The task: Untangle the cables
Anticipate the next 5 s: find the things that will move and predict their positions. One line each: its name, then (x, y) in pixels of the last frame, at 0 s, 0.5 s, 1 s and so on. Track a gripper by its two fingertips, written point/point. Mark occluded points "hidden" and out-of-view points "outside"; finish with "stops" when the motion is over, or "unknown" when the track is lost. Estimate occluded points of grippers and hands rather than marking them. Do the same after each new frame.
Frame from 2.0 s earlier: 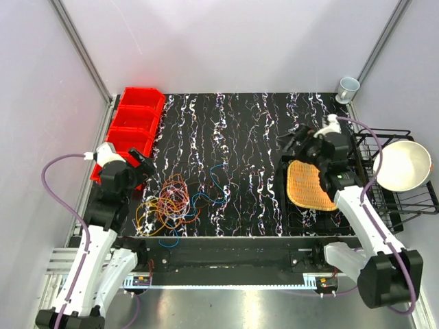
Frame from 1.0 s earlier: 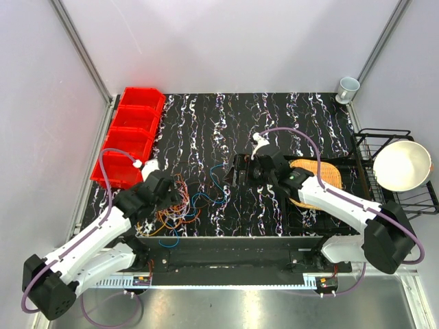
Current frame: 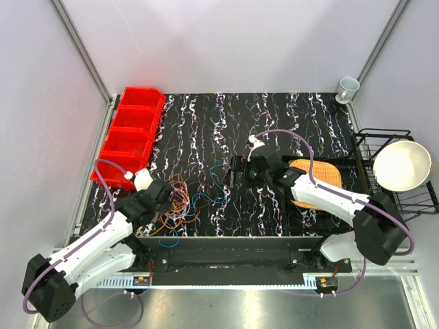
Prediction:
pink cable: (175, 199) (175, 199) (175, 173) (178, 160) (191, 194) (196, 190) (200, 189) (201, 189) (205, 184) (213, 170) (217, 166)
robot's left gripper: (156, 208)/(167, 203) (161, 205)/(166, 203) (171, 176)/(171, 176) (180, 119)/(180, 119) (202, 183)/(202, 183) (213, 178)/(213, 178) (219, 180)/(219, 180) (220, 183)/(220, 183) (219, 180)/(226, 181) (191, 167)/(211, 172) (196, 173)/(215, 179)
robot's right gripper: (223, 182)/(241, 182) (222, 182)/(241, 182) (222, 182)/(240, 182) (227, 176)/(245, 176) (222, 181)/(239, 181) (218, 178)/(233, 175) (221, 176)/(233, 169) (221, 176)/(228, 172) (222, 174)/(222, 174) (235, 138)/(235, 138) (235, 135)/(235, 135)

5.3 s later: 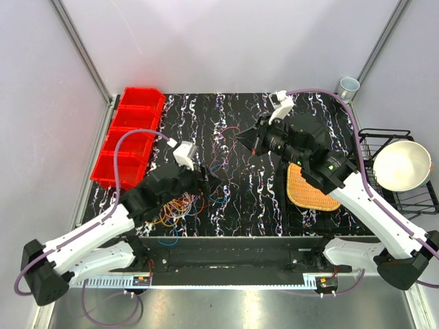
pink cable: (217, 165) (217, 163) (210, 158) (194, 148) (182, 145) (177, 144) (175, 142) (187, 155) (199, 169) (205, 179) (211, 183)
robot's left gripper: (205, 175)/(221, 180) (212, 178)/(212, 178) (199, 136)/(199, 136) (169, 86)/(169, 86) (155, 106)/(155, 106) (151, 122)/(151, 122) (149, 123)/(149, 123) (158, 126)/(158, 126) (185, 147)/(185, 147) (199, 160)/(199, 160) (197, 156)/(200, 157)
robot's right gripper: (235, 136)/(235, 136) (237, 137)/(237, 137) (235, 157)/(235, 157) (219, 164)/(235, 165) (208, 176)/(222, 177) (181, 178)/(195, 182) (180, 177)/(188, 180) (187, 171)/(187, 171) (193, 136)/(193, 136) (196, 145)/(196, 145) (197, 149)/(197, 149)

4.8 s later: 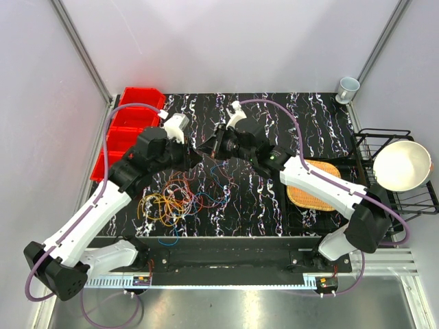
pink cable: (209, 182) (213, 185) (215, 188) (217, 190) (217, 190) (217, 190) (217, 189) (217, 188) (216, 187) (211, 177) (199, 162)
robot's left gripper: (199, 157)/(202, 158) (195, 157)/(200, 159) (195, 160)/(202, 161) (180, 178)/(199, 179) (185, 182)/(206, 184) (189, 181)/(210, 183) (192, 185)/(209, 186) (198, 183)/(204, 183) (201, 182)/(201, 182) (191, 143)/(191, 143) (148, 98)/(148, 98)
robot's right gripper: (198, 148)/(198, 148) (197, 151)/(197, 151) (198, 153)/(198, 153) (223, 171)/(223, 171) (220, 163)/(220, 163) (217, 158)/(217, 158) (214, 160)/(214, 160) (212, 161)/(212, 161) (212, 162)/(213, 162) (223, 148)/(237, 153) (221, 151)/(235, 156)

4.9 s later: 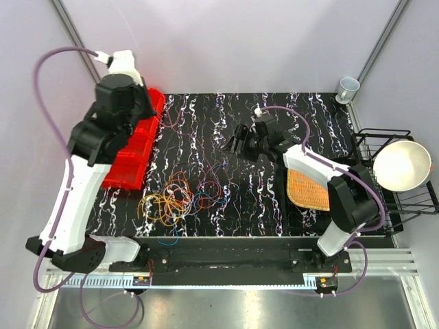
pink cable: (199, 161) (197, 164) (196, 167) (195, 169) (195, 169) (162, 134) (135, 125) (129, 142) (124, 157) (123, 165) (124, 170)
robot's left gripper: (150, 99)/(150, 99) (158, 128)/(158, 128) (159, 132)/(159, 132) (157, 133)/(157, 133) (156, 133)/(156, 133) (138, 112)/(138, 112) (94, 109)/(94, 109) (93, 131)/(93, 131) (99, 127)/(99, 127) (94, 135)/(94, 135) (100, 148)/(100, 148)
robot's right gripper: (223, 151)/(236, 156) (203, 177)/(216, 177) (200, 179)/(215, 175) (200, 180)/(213, 176) (205, 178)/(205, 178) (183, 130)/(183, 130) (146, 97)/(146, 97) (119, 139)/(119, 139) (115, 141)/(115, 141) (113, 142)/(113, 142) (127, 160)/(135, 155)

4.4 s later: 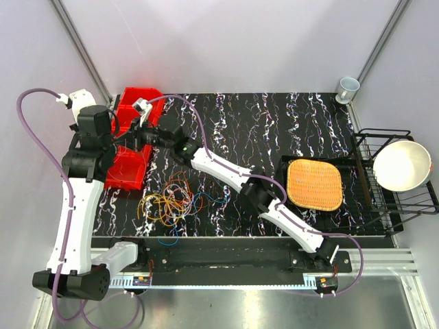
pink cable: (123, 164) (124, 169) (125, 174) (128, 179) (129, 180) (130, 180) (130, 180) (130, 180) (129, 176) (122, 170) (117, 157)
robot's left gripper: (94, 134)/(94, 134) (99, 147)/(99, 147) (104, 157)/(106, 156) (104, 161)/(127, 152) (137, 167)/(156, 163) (143, 171)/(159, 168) (148, 170)/(156, 169) (153, 168)/(153, 168) (146, 153)/(146, 153) (123, 140)/(123, 140) (110, 116)/(110, 116)
robot's right gripper: (114, 142)/(114, 142) (123, 156)/(130, 152) (158, 145)/(168, 142) (188, 147)/(199, 144) (205, 144)/(217, 142) (207, 144)/(219, 143) (207, 146)/(218, 145) (207, 147)/(218, 146) (206, 147)/(216, 146) (204, 146)/(213, 146) (203, 146)/(212, 147)

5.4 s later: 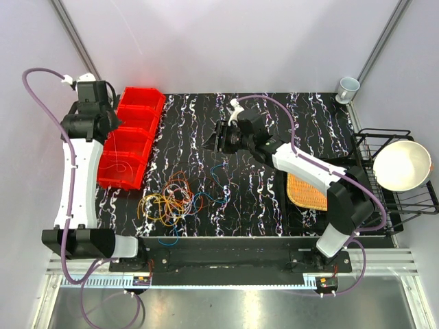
pink cable: (116, 162) (116, 167) (118, 173) (118, 175) (118, 175) (118, 175) (118, 175) (116, 175) (114, 174) stops
robot's left gripper: (109, 124)/(109, 124) (112, 136)/(112, 136) (114, 147)/(114, 147) (117, 167)/(117, 167) (115, 161)/(115, 161) (116, 158)/(116, 158) (118, 171)/(120, 169) (102, 164)/(114, 146) (115, 163)/(133, 146) (150, 198)/(167, 188) (155, 203)/(168, 193)
robot's right gripper: (203, 147)/(212, 147) (202, 150)/(211, 151) (200, 150)/(208, 150) (200, 153)/(208, 153) (200, 153)/(208, 153) (200, 153)/(207, 152) (200, 152)/(207, 152) (200, 153)/(207, 152) (203, 152)/(211, 152) (220, 174)/(228, 174) (223, 180)/(231, 180)

